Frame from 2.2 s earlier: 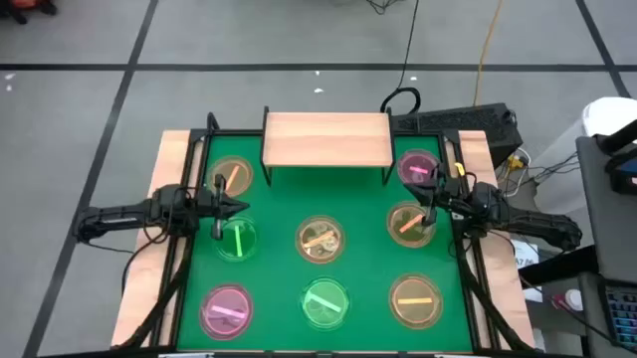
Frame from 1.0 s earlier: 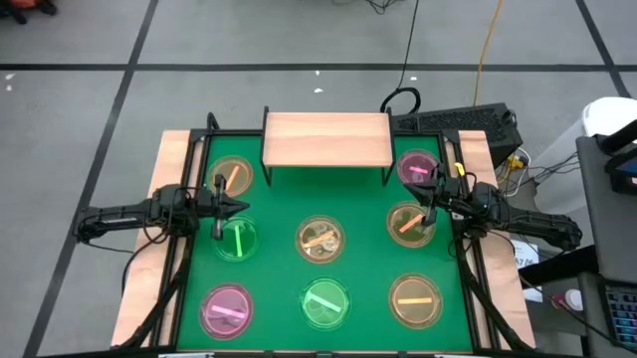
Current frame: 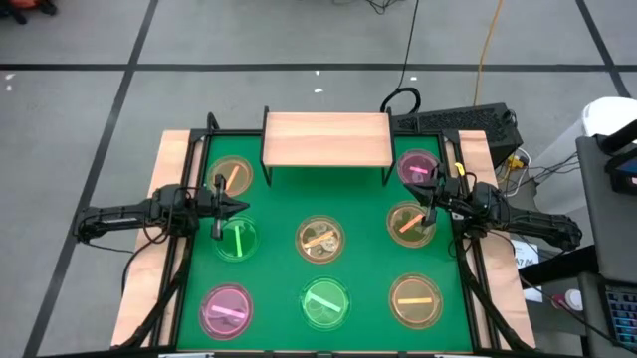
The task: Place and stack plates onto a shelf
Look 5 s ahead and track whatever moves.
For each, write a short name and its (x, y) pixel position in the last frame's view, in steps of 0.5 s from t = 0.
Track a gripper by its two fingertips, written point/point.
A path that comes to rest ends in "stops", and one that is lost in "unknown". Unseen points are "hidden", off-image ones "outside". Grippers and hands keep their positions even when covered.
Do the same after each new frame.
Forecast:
robot's right gripper: (403, 187)/(403, 187) (402, 187)/(402, 187) (402, 187)/(402, 187) (402, 187)/(402, 187) (406, 183)/(406, 183) (413, 178)/(413, 178) (411, 180)/(411, 180) (406, 182)/(406, 182) (393, 190)/(393, 190) (379, 203)/(379, 203) (359, 230)/(359, 230)

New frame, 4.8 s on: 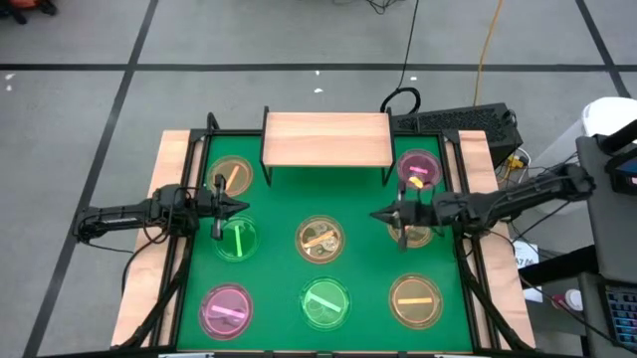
translucent orange plate: (320, 240) (320, 240) (320, 240) (320, 240) (320, 240) (319, 238) (318, 236) (318, 235) (319, 230) (324, 220) (326, 212)
robot's right gripper: (368, 217)/(368, 217) (351, 238)/(351, 238) (342, 246)/(341, 238) (335, 255)/(332, 245) (338, 258)/(335, 249) (337, 253)/(334, 244) (337, 253)/(334, 243) (334, 250)/(333, 243) (334, 246)/(334, 246) (332, 241)/(332, 241) (330, 232)/(330, 232)

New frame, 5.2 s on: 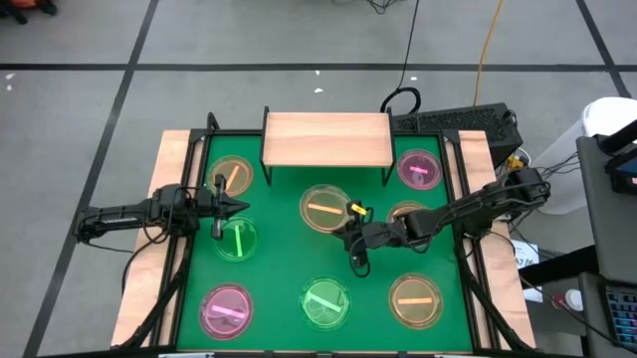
translucent orange plate: (325, 209) (329, 200) (332, 191) (340, 172) (350, 150) (357, 140) (363, 134) stops
robot's right gripper: (330, 231)/(330, 231) (330, 231)/(330, 231) (336, 219)/(336, 219) (343, 195)/(343, 195) (347, 172)/(347, 172) (356, 156)/(356, 156) (356, 152)/(356, 152) (355, 153)/(355, 153) (355, 153)/(355, 152) (350, 153)/(352, 146) (339, 168)/(340, 161)

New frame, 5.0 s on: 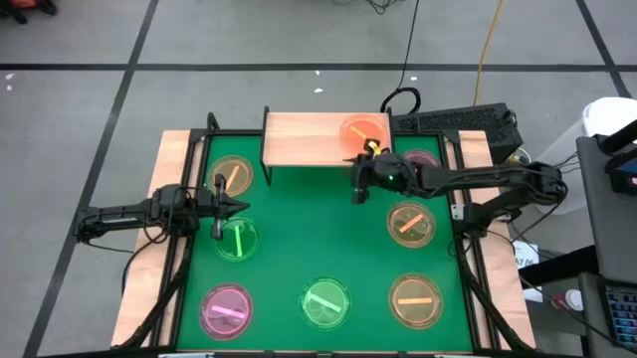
robot's left gripper: (250, 207)/(249, 207) (250, 207)/(250, 207) (249, 207)/(249, 207) (248, 203)/(248, 203) (238, 195)/(238, 195) (240, 175)/(240, 176) (261, 197)/(261, 197) (253, 197)/(254, 198) (242, 189)/(245, 194) (237, 191)/(239, 195) (235, 190)/(237, 194)
robot's right gripper: (339, 168)/(340, 161) (355, 213)/(355, 205) (365, 231)/(364, 222) (369, 228)/(369, 219) stops

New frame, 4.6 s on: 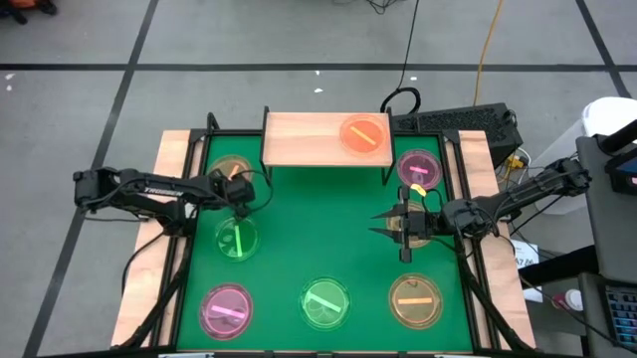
translucent orange plate: (230, 175) (227, 174) (234, 177) (239, 182) (245, 175) (280, 155) (341, 133) (354, 133) (363, 134) stops
robot's left gripper: (235, 191)/(238, 195) (235, 191)/(237, 193) (242, 192)/(242, 192) (248, 198)/(248, 198) (234, 196)/(234, 196) (284, 177)/(284, 178) (333, 158)/(333, 158) (357, 150)/(357, 152) (354, 145)/(353, 147) (354, 140)/(353, 147) (322, 148)/(323, 158)
robot's right gripper: (369, 227)/(369, 218) (369, 227)/(369, 218) (369, 224)/(369, 216) (369, 224)/(369, 216) (369, 225)/(369, 216) (369, 218)/(370, 210) (380, 228)/(380, 219) (387, 233)/(387, 224) stops

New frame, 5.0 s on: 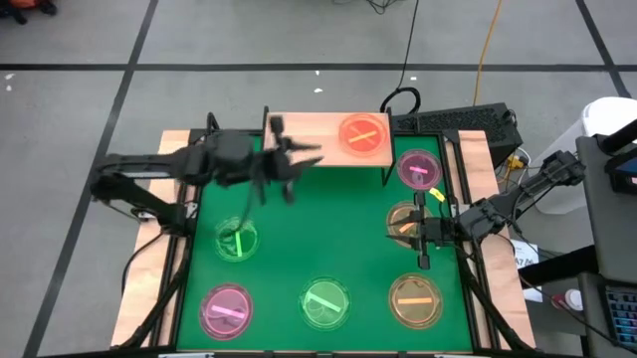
robot's left gripper: (322, 148)/(323, 158) (318, 227)/(318, 236) (312, 211)/(313, 221) stops
robot's right gripper: (387, 235)/(386, 226) (386, 235)/(386, 227) (384, 216)/(386, 208) (383, 214)/(385, 207) (365, 237)/(366, 229) (373, 219)/(375, 213) (397, 202)/(401, 197) (395, 248)/(396, 242) (409, 275)/(409, 269) (407, 276)/(407, 270) (406, 276)/(406, 274)

